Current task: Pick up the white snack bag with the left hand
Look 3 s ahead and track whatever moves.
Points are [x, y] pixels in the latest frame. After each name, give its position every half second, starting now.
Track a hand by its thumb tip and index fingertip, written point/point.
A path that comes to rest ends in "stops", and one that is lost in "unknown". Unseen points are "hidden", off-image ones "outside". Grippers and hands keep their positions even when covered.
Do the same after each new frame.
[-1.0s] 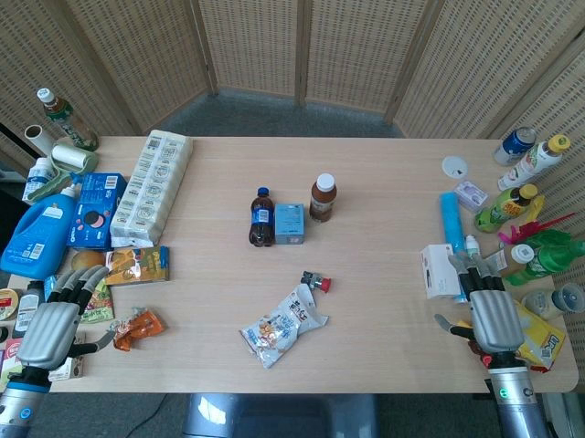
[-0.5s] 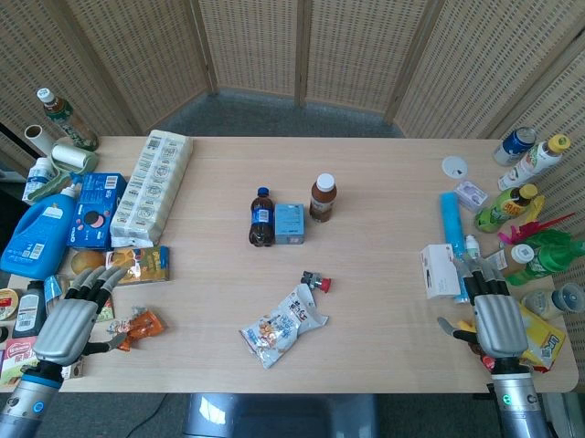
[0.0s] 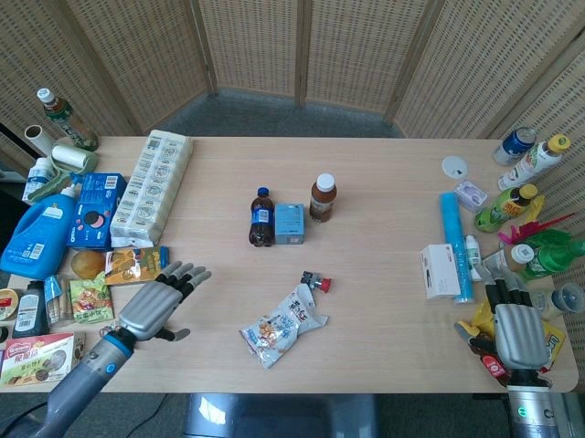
white snack bag: [283, 326] [283, 326] [283, 326] [292, 328] [281, 320] [258, 295] [250, 262]
left robot hand: [189, 331]/[210, 273] [243, 335]/[278, 291] [269, 344]/[314, 308] [287, 342]/[323, 312] [285, 323]/[303, 300] [262, 296]/[269, 269] [254, 263]/[254, 232]
right robot hand: [456, 325]/[478, 266] [469, 326]/[496, 270] [478, 328]/[507, 271] [484, 330]/[516, 274] [482, 330]/[514, 272] [469, 328]/[499, 271] [464, 330]/[493, 273]

